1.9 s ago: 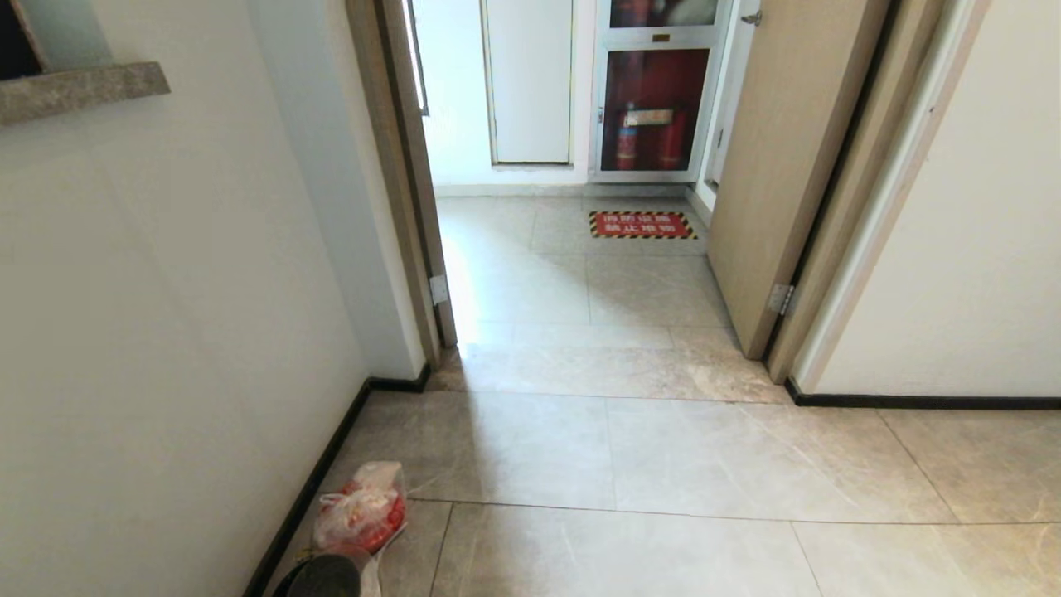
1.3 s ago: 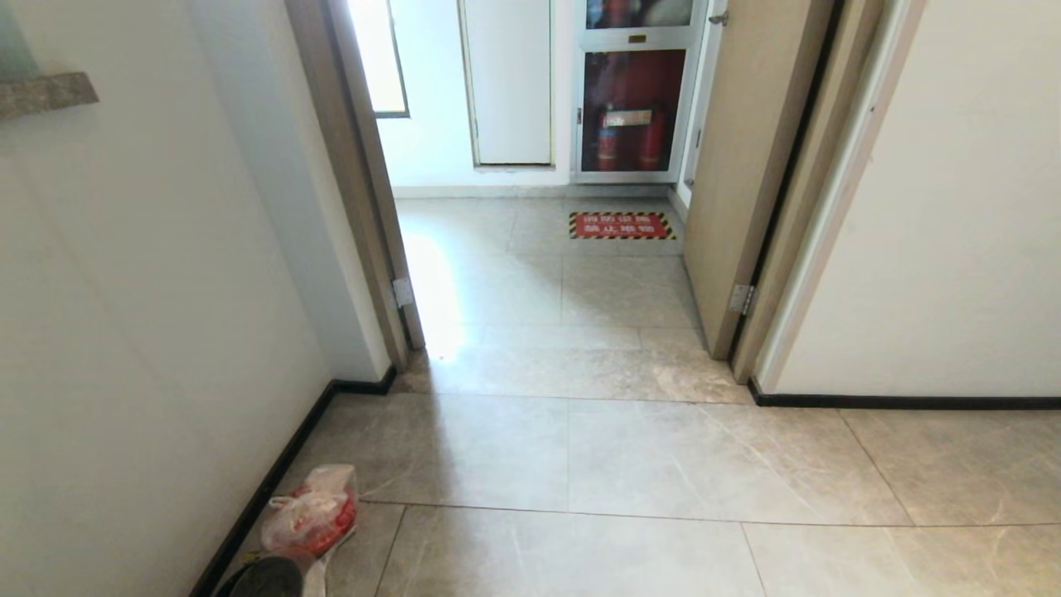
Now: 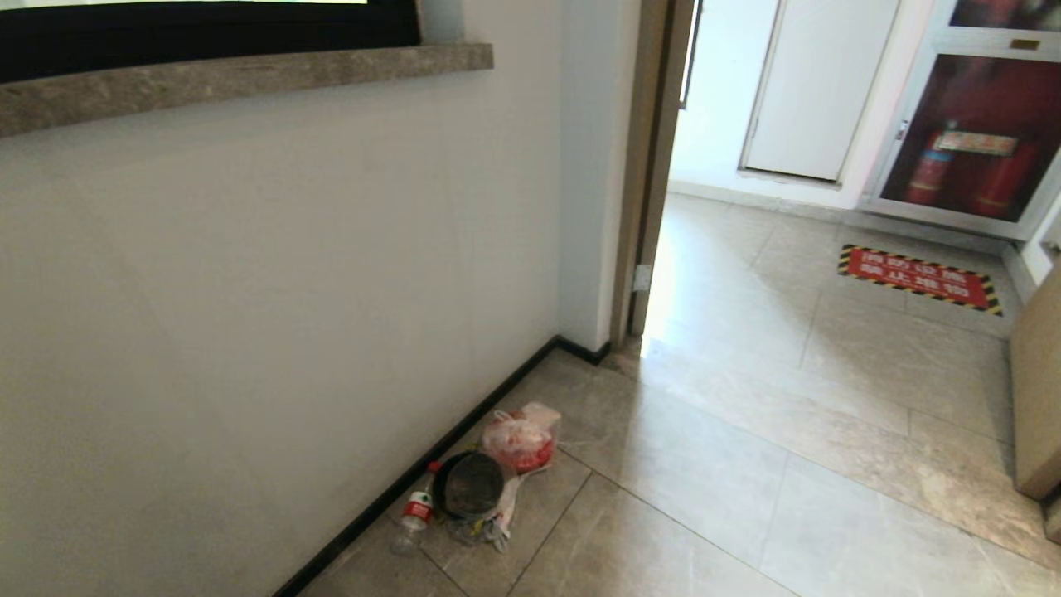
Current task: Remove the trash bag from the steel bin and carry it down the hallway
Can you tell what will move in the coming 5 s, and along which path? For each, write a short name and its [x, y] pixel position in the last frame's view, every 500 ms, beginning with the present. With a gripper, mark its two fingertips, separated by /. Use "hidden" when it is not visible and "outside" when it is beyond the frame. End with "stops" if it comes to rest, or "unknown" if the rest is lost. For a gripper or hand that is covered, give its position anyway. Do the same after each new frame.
white plastic bag with green print: hidden hidden hidden hidden hidden hidden hidden hidden [974, 555] [917, 463] [806, 431]
robot's right gripper: outside outside outside outside outside outside outside outside outside [991, 362]/[992, 360] [795, 368]/[797, 367]

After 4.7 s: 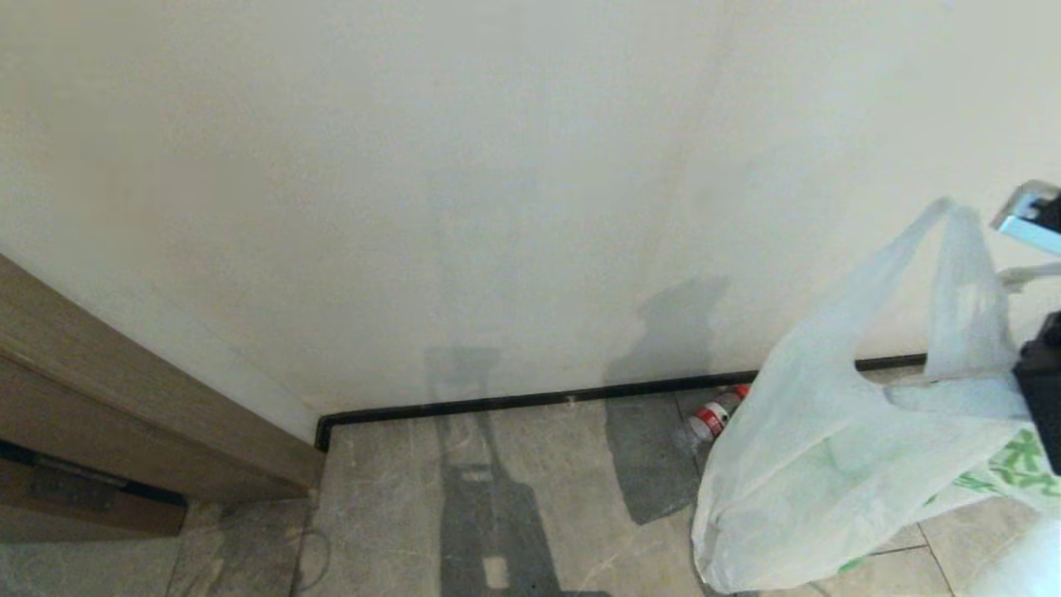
white plastic bag with green print: [859, 434] [759, 428] [690, 448] [645, 463] stops
robot's right gripper: [882, 381]/[884, 380] [740, 368]/[745, 365] [673, 396]/[717, 369] [802, 360]/[833, 354] outside outside outside outside outside outside outside

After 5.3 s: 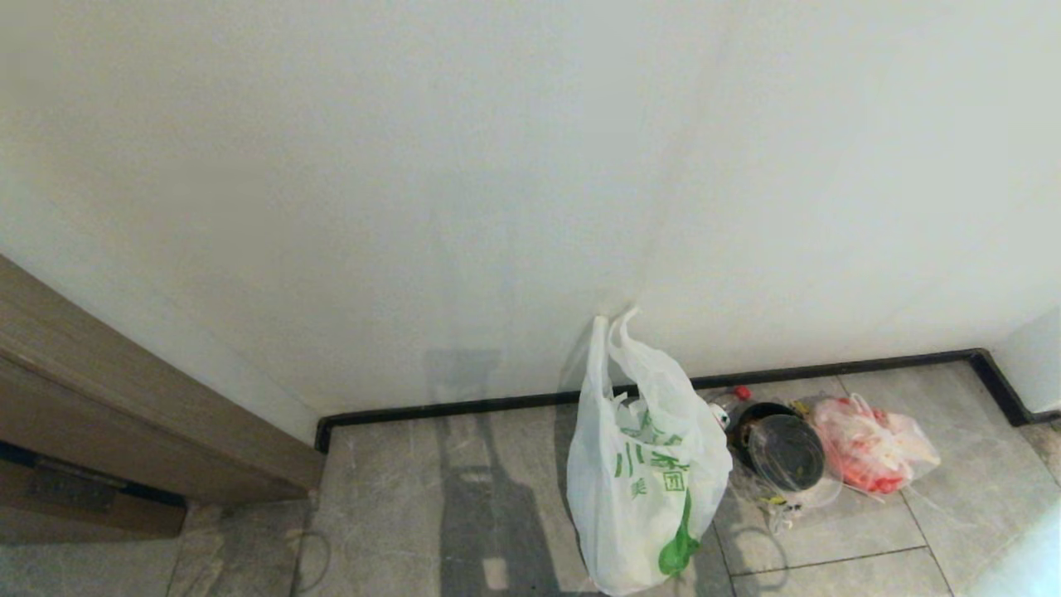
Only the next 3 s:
white plastic bag with green print: [645, 463] [643, 467] [639, 483] [637, 495] [635, 501] [634, 508] [633, 514]

